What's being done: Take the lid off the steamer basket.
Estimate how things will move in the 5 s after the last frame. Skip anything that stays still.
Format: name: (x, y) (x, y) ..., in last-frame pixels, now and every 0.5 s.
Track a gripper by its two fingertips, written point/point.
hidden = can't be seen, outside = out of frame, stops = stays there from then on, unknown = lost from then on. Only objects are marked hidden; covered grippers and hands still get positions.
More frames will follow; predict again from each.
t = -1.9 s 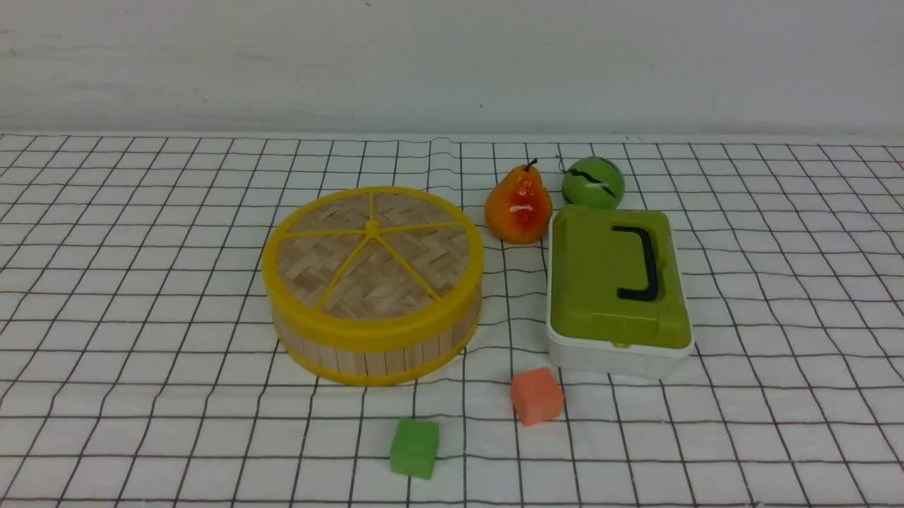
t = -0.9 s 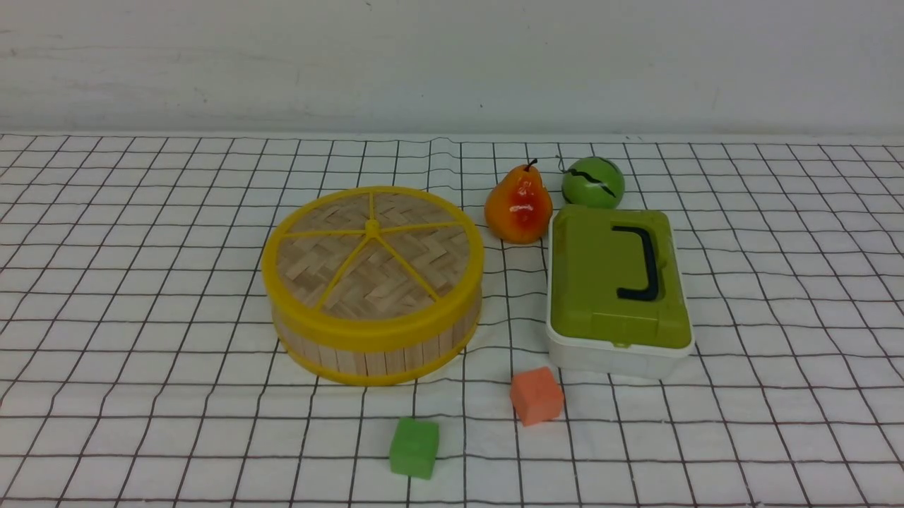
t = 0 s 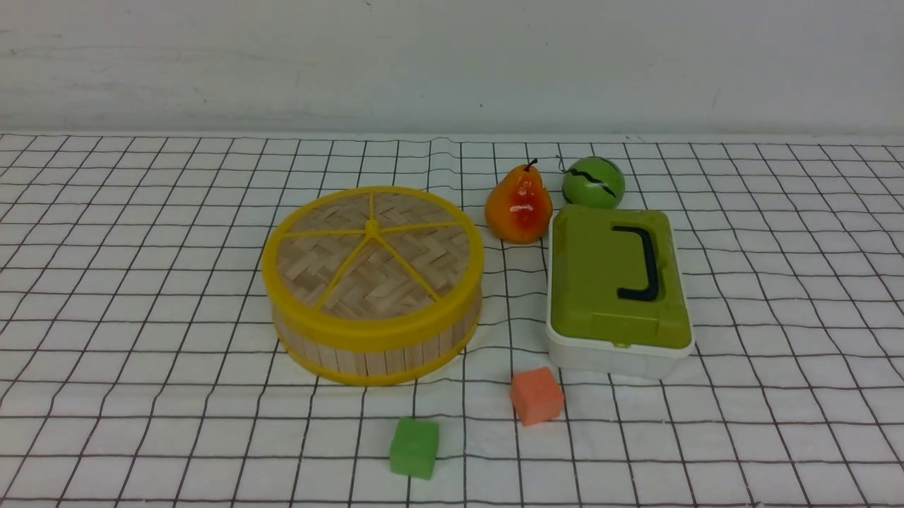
yellow-rimmed woven steamer lid: (373, 262) (373, 262) (373, 262) (373, 262) (373, 262) (373, 262) (373, 262) (373, 262) (260, 82) (145, 258) (130, 296)
robot's left gripper: outside outside outside outside (178, 191)/(187, 188) (356, 174)/(388, 178) (351, 224)/(395, 231) (370, 221)/(382, 222) (247, 29)/(262, 31) (127, 215)/(140, 213) (118, 257)/(131, 256)

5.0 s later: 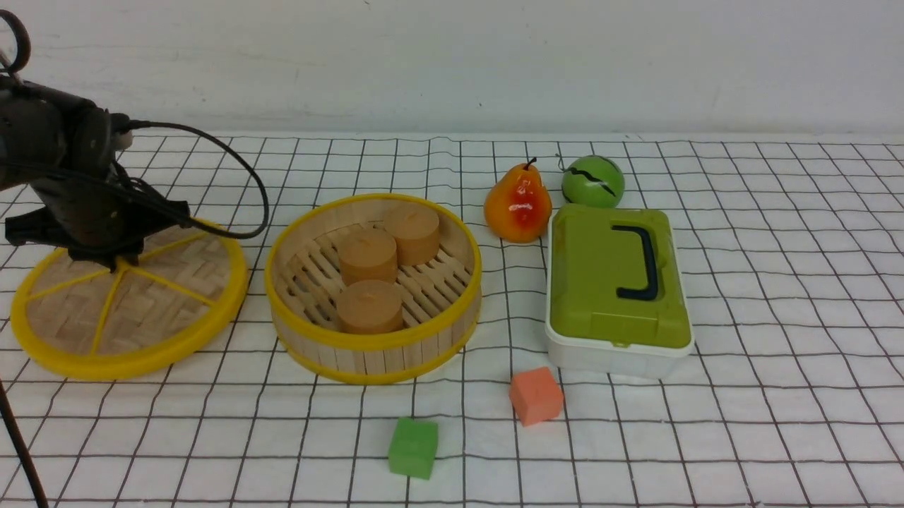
yellow-rimmed woven steamer lid: (130, 296) (141, 303) (148, 308) stops
robot's left gripper: (118, 257)/(131, 256) (122, 265)/(145, 262) outside/(35, 37) outside outside outside outside stops

